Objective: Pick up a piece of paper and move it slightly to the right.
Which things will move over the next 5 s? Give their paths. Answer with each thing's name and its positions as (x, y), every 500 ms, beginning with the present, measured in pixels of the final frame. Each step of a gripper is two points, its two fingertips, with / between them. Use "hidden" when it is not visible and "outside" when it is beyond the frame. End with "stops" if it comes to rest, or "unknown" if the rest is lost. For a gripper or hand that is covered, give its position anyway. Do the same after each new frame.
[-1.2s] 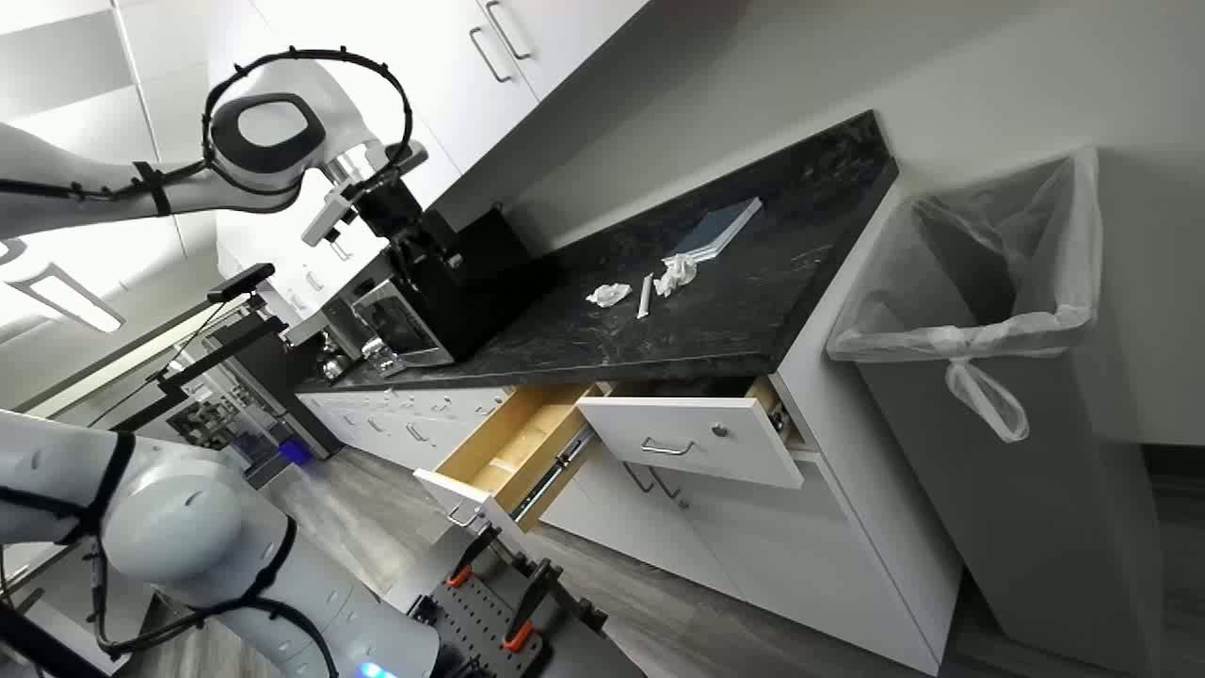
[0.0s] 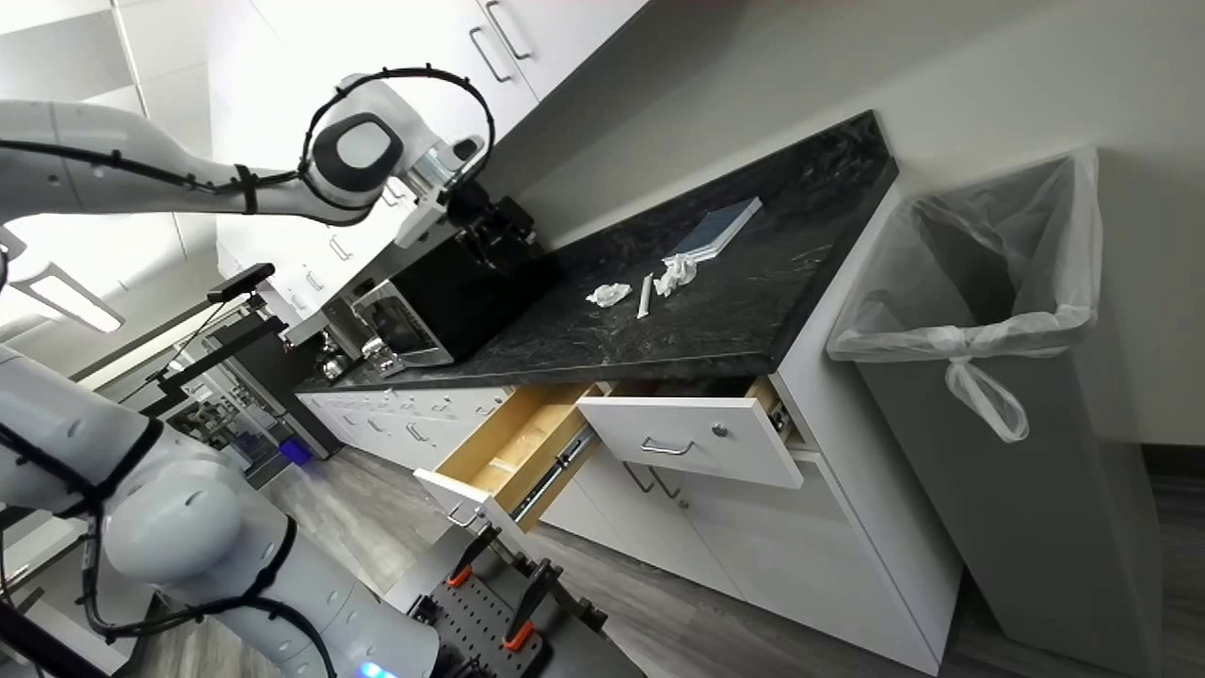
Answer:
large crumpled white paper: (674, 275) (674, 275) (674, 275) (674, 275) (675, 274) (677, 271) (675, 262) (671, 261) (665, 266) (708, 277) (730, 283)
gripper: (541, 255)/(512, 273) (607, 247)/(581, 261) (623, 239)/(599, 245) (666, 257)/(645, 255) (688, 261)/(671, 258) (691, 259)/(685, 258) (686, 252)/(686, 252) (679, 226)/(679, 226) (692, 251)/(692, 251) (734, 254)/(733, 253) (721, 253)/(717, 238)

